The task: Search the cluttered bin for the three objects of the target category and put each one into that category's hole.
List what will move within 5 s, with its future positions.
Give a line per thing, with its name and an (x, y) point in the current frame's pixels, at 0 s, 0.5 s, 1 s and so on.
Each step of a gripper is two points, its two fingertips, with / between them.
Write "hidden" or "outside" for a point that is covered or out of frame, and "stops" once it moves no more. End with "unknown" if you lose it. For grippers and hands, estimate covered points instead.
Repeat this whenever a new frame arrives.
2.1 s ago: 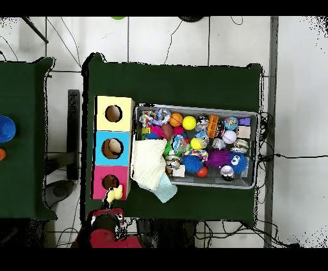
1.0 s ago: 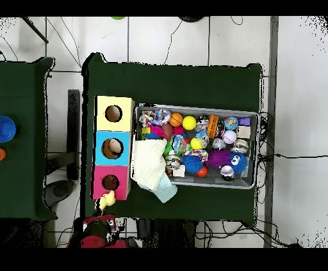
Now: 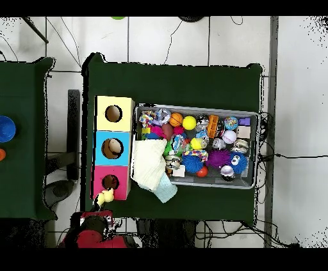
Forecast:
yellow plush duck: (105, 196) (104, 191) (103, 185) (105, 184) (108, 188) (111, 182) (112, 183) (113, 183) (113, 183) hidden hidden
gripper: (105, 202)/(105, 202) (104, 197)/(104, 197) (103, 190)/(103, 190) (101, 189)/(106, 189) (96, 192)/(107, 191) (94, 189)/(105, 188) (91, 185)/(102, 185) (89, 178)/(101, 178) (96, 163)/(108, 164) (120, 150)/(132, 152) (148, 144)/(159, 147)

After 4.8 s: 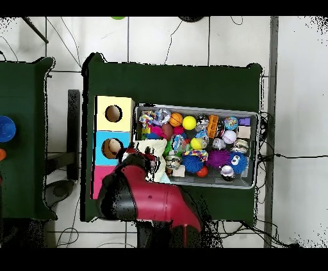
cream cloth: (149, 162) (149, 162) (149, 162) (148, 163) (148, 163) (150, 162) (155, 164) (161, 168) (165, 169) (172, 166) (177, 163)
gripper: (140, 144)/(152, 147) (155, 145)/(166, 149) (154, 144)/(164, 147) (148, 147)/(158, 149) (145, 149)/(154, 150) (145, 147)/(155, 149) (159, 148)/(168, 150) (175, 153)/(184, 155) (178, 156)/(188, 157) (187, 153)/(197, 154) (215, 150)/(224, 152)

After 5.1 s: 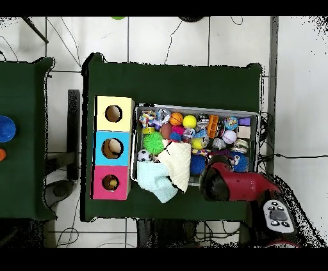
cream cloth: (176, 164) (176, 164) (176, 164) (176, 164) (176, 164) (175, 165) (176, 165) (177, 164) (179, 163) (181, 162) (187, 159)
gripper: (217, 151)/(227, 152) (223, 152)/(233, 153) (217, 146)/(227, 149) (199, 141)/(209, 143) (175, 140)/(185, 140) (174, 147)/(183, 146) (178, 145)/(187, 145) (179, 141)/(188, 141) (185, 137)/(194, 138) (188, 137)/(198, 137) (196, 137)/(205, 137)

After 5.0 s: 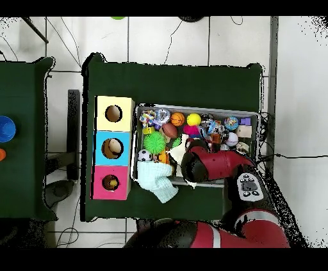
cream cloth: (187, 159) (187, 160) (187, 160) (187, 160) (187, 158) (188, 157) (192, 154) (197, 155) (197, 155) (197, 156) (195, 153)
gripper: (198, 138)/(208, 139) (201, 140)/(210, 140) (200, 139)/(210, 139) (200, 138)/(209, 138) (201, 137)/(210, 137) (208, 138)/(218, 137) (230, 146)/(241, 145) (234, 146)/(245, 145) (234, 149)/(245, 148) (237, 159)/(248, 158) (241, 165)/(252, 165)

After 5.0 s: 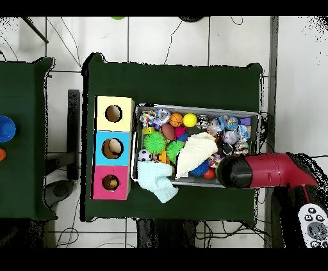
light blue cloth: (157, 180) (157, 180) (157, 180) (157, 180) (157, 180) (156, 178) (155, 176) (154, 176) (154, 177) (154, 177) (152, 173)
small soccer ball: (145, 156) (145, 156) (145, 156) (145, 156) (145, 156) (145, 156) (145, 154) (145, 152) (145, 149) stops
gripper: (239, 163)/(250, 162) (241, 169)/(252, 169) (229, 177)/(239, 177) (201, 184)/(211, 184) (175, 187)/(186, 186) (152, 182)/(162, 180) (149, 177)/(159, 176) (150, 173)/(159, 173) (150, 170)/(160, 169) (150, 170)/(159, 169) (148, 169)/(158, 167)

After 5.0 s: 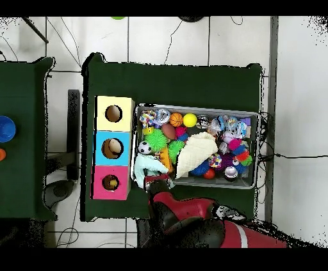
light blue cloth: (152, 173) (151, 169) (150, 167) (149, 165) (150, 165) (149, 165) (149, 167) (148, 170) (147, 172) (148, 173) (151, 173)
gripper: (148, 169)/(158, 167) (145, 165)/(155, 163) (139, 161)/(148, 158) (135, 154)/(145, 151) (136, 147)/(146, 145) (138, 145)/(148, 143) (148, 149)/(158, 147) (154, 164)/(163, 162) (156, 173)/(165, 170) (159, 171)/(168, 169) (171, 172)/(179, 169)

